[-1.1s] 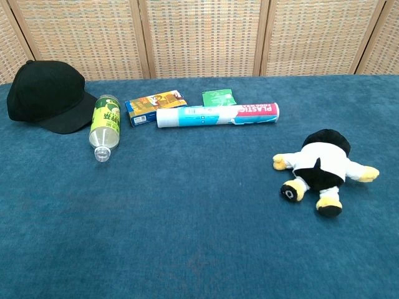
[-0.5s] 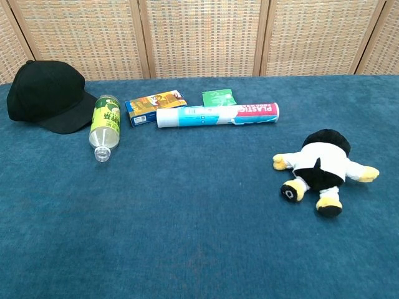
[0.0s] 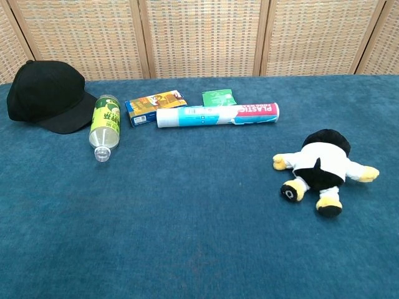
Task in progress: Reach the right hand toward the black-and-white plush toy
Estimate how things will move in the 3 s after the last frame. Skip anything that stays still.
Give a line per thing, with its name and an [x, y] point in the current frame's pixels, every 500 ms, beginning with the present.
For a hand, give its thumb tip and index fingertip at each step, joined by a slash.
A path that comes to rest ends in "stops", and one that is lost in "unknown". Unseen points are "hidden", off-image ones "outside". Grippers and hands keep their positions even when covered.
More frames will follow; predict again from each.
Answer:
right robot hand: outside outside [396, 160]/[385, 116] [387, 175]/[372, 137] [383, 182]/[372, 150] [378, 182]/[370, 158] [374, 177]/[372, 164]

